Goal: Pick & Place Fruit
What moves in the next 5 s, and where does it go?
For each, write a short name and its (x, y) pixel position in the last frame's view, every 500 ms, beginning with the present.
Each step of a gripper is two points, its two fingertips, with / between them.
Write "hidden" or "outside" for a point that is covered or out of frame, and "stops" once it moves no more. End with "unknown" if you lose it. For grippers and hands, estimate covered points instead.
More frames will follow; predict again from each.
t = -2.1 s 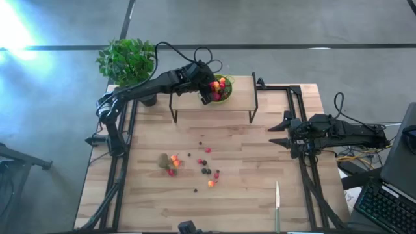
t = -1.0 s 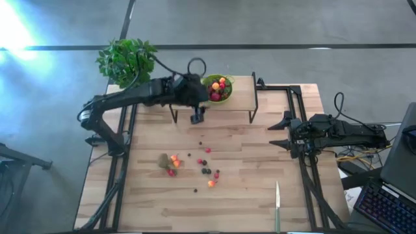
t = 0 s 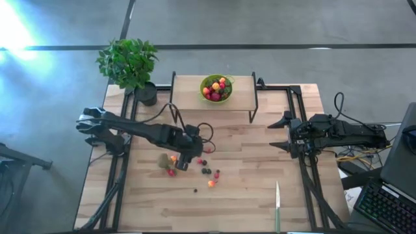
red raspberry: (200, 161) hidden hidden hidden hidden hidden hidden hidden hidden hidden (210, 84)
robot's left gripper: (197, 147)/(195, 156) (198, 153)/(195, 161) (198, 155)/(195, 164) (201, 158)/(198, 167) (202, 159)/(199, 166) (201, 161)/(200, 165) (201, 160)/(199, 164) (216, 136)/(215, 141) (223, 89)/(225, 95) (210, 75)/(213, 79) (208, 80)/(210, 84)

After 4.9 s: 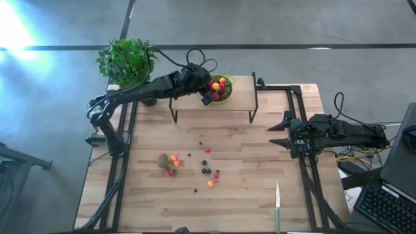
robot's left gripper: (208, 80)/(211, 84) (207, 83)/(210, 86) (207, 82)/(211, 89) (214, 91)/(217, 99) (214, 119)/(215, 129) (211, 131)/(212, 140) (211, 138)/(211, 146) (209, 144)/(209, 152) (209, 148)/(209, 156) stops

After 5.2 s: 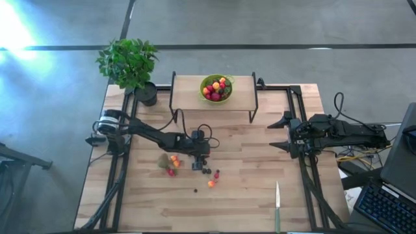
red raspberry: hidden hidden hidden (231, 127) (228, 104) (222, 91) hidden hidden hidden hidden hidden
robot's left gripper: (209, 150)/(209, 156) (209, 151)/(209, 156) (211, 152)/(211, 156) (230, 137)/(229, 143) (229, 100)/(230, 105) (215, 86)/(217, 91) (216, 90)/(218, 94) (215, 89)/(218, 95) (216, 89)/(218, 97) (216, 111)/(217, 119) (210, 135)/(209, 143)

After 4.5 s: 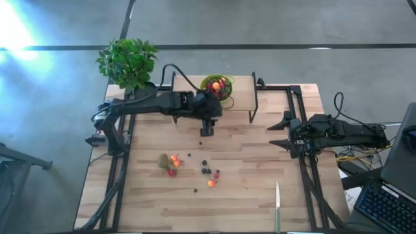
robot's left gripper: (216, 111)/(217, 119) (210, 135)/(209, 143) (207, 156)/(204, 163) (207, 158)/(204, 165) (208, 159)/(204, 166) (207, 160)/(204, 166) (207, 161)/(205, 165) (207, 161)/(205, 165) (216, 153)/(214, 158) (229, 108)/(229, 114) (216, 82)/(219, 88)

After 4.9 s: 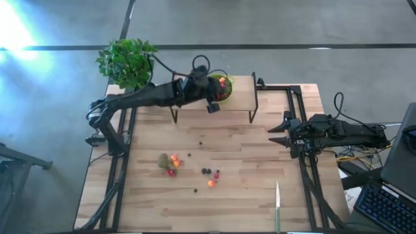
robot's left gripper: (219, 83)/(221, 88) (214, 89)/(216, 94) (214, 89)/(216, 94) (214, 87)/(216, 95) (218, 92)/(219, 101) (208, 128)/(208, 136) (203, 136)/(201, 144) (203, 138)/(201, 146) (202, 140)/(201, 148) (201, 142)/(201, 147) (201, 144)/(201, 146)

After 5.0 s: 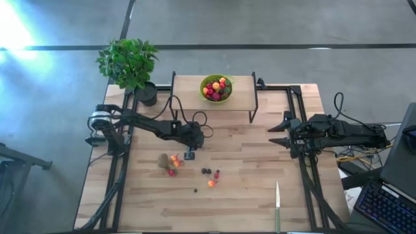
small dark blueberry: hidden hidden hidden (233, 105) hidden hidden hidden hidden hidden (214, 93) (214, 93)
robot's left gripper: (201, 144)/(201, 146) (205, 143)/(204, 145) (223, 130)/(223, 133) (231, 96)/(231, 99) (215, 85)/(217, 88) (212, 90)/(214, 93) (212, 88)/(214, 94) (218, 89)/(220, 97) (212, 118)/(212, 126) (198, 145)/(196, 153) (192, 154)/(190, 161)

